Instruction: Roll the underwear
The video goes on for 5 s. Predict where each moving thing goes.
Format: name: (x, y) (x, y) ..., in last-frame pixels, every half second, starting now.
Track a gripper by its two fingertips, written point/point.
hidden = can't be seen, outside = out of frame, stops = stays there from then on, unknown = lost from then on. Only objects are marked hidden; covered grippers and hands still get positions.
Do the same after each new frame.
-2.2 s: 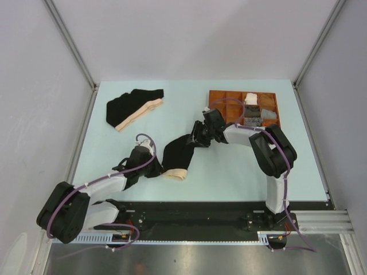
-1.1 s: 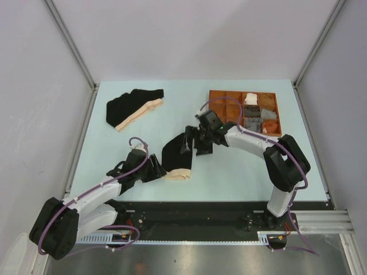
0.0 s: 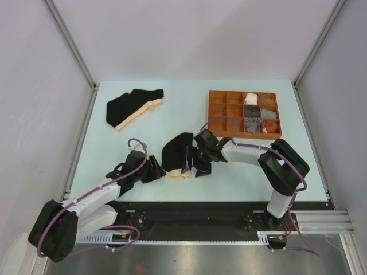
robot's left gripper: (157, 176)/(165, 173) (159, 174)/(165, 172) (160, 173)/(165, 171) (162, 172)/(162, 172) (167, 165)/(167, 165) (179, 166)/(179, 166) (162, 169)/(162, 169) (162, 167)/(162, 167) (182, 166)/(182, 166) (187, 164)/(187, 164) (182, 172)/(182, 172)
robot's right gripper: (182, 173)/(195, 176) (184, 176)/(192, 177) (186, 177)/(188, 178) (186, 178)/(186, 178) (186, 178)/(186, 178) (186, 178)/(186, 178) (186, 177)/(186, 177) (185, 177)/(185, 177) (185, 177)/(185, 177) (185, 175)/(191, 176) (193, 177)/(207, 177)

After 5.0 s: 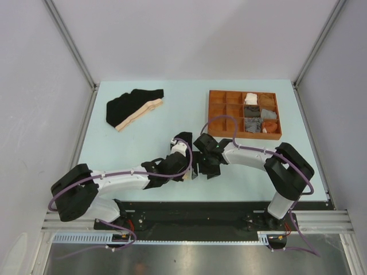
robot's left gripper: (182, 172)/(182, 172) (185, 174)/(185, 174) (185, 174)/(185, 174) (188, 172)/(188, 172) (177, 157)/(189, 158) (171, 170)/(177, 170) (175, 172)/(180, 172) (179, 171)/(179, 171) (179, 174)/(179, 174) stops
robot's right gripper: (193, 177)/(207, 177) (187, 166)/(201, 170) (184, 166)/(196, 170) (190, 170)/(190, 170) (190, 170)/(190, 170) (189, 170)/(189, 170) (188, 170)/(188, 170) (186, 166)/(194, 168) (178, 147)/(187, 147) (174, 152)/(180, 151) (181, 150)/(181, 150)

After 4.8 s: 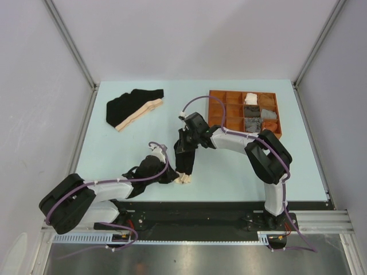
robot's left gripper: (178, 175)/(178, 175) (176, 175)/(176, 175) (178, 175)/(178, 175) (180, 175)/(180, 175) (180, 177)/(180, 177) (180, 177)/(180, 177) (180, 178)/(180, 178) (180, 179)/(180, 179) (173, 176)/(182, 175) stops
robot's right gripper: (178, 152)/(178, 152) (186, 147)/(186, 147) (196, 149)/(196, 149) (192, 150)/(203, 148) (187, 163)/(192, 163) (184, 174)/(186, 174) (184, 177)/(188, 177) (187, 181)/(188, 181) stops

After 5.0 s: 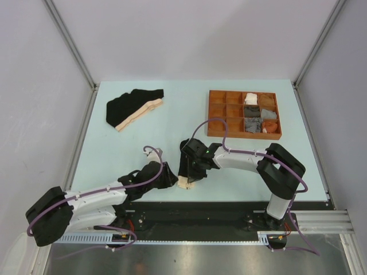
robot's left gripper: (172, 179)/(177, 178) (174, 180)/(179, 180) (177, 181)/(181, 180) (183, 180)/(183, 180) (183, 180)/(183, 180) (183, 180)/(183, 180) (183, 180)/(183, 180) (178, 177)/(178, 177) (173, 173)/(173, 173) stops
robot's right gripper: (189, 181)/(189, 181) (189, 181)/(189, 181) (189, 181)/(189, 181) (192, 180)/(192, 180) (193, 179)/(200, 179) (190, 155)/(194, 155) (189, 158)/(191, 158) (190, 152)/(197, 151) (172, 172)/(180, 161) (168, 187)/(174, 174) (172, 180)/(177, 172)

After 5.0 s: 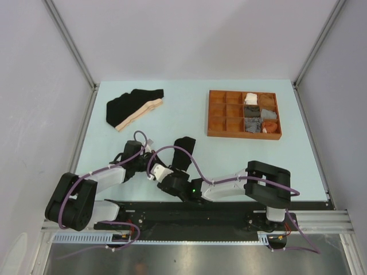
black underwear with peach waistband: (182, 159) (181, 160) (181, 164) (183, 169) stops
robot's left gripper: (172, 172)/(172, 172) (168, 174)/(172, 171) (153, 173)/(163, 167) (168, 171)/(174, 173) (175, 169)/(179, 172) (174, 163)/(179, 168) (176, 170)/(184, 176) (178, 173)/(185, 178) (182, 175)/(187, 179) (183, 175)/(187, 179) (186, 178)/(186, 178)
robot's right gripper: (171, 181)/(177, 172) (176, 177)/(176, 177) (181, 184)/(181, 184) (181, 186)/(181, 186) (183, 186)/(183, 186) (184, 184)/(184, 184) (186, 181)/(186, 181) stops

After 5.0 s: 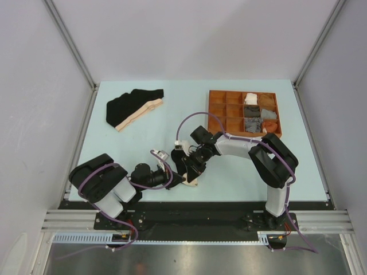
black underwear with peach waistband: (184, 167) (184, 163) (184, 162) (181, 156) (179, 156) (177, 158) (176, 160) stops
robot's left gripper: (186, 178)/(186, 178) (185, 175)/(185, 175) (184, 174)/(184, 174) (183, 167)/(183, 167) (179, 159)/(179, 159) (177, 166)/(177, 166) (173, 169)/(173, 169) (173, 173)/(173, 173) (166, 175)/(175, 170) (169, 173)/(177, 169) (175, 172)/(175, 172)
robot's right gripper: (188, 181)/(189, 180) (187, 178)/(192, 172) (185, 165)/(192, 158) (187, 170)/(194, 163) (189, 172)/(196, 167) (189, 172)/(196, 167) (184, 173)/(193, 171) (181, 173)/(188, 172) (183, 174)/(183, 174) (183, 174)/(183, 174) (185, 171)/(193, 170)

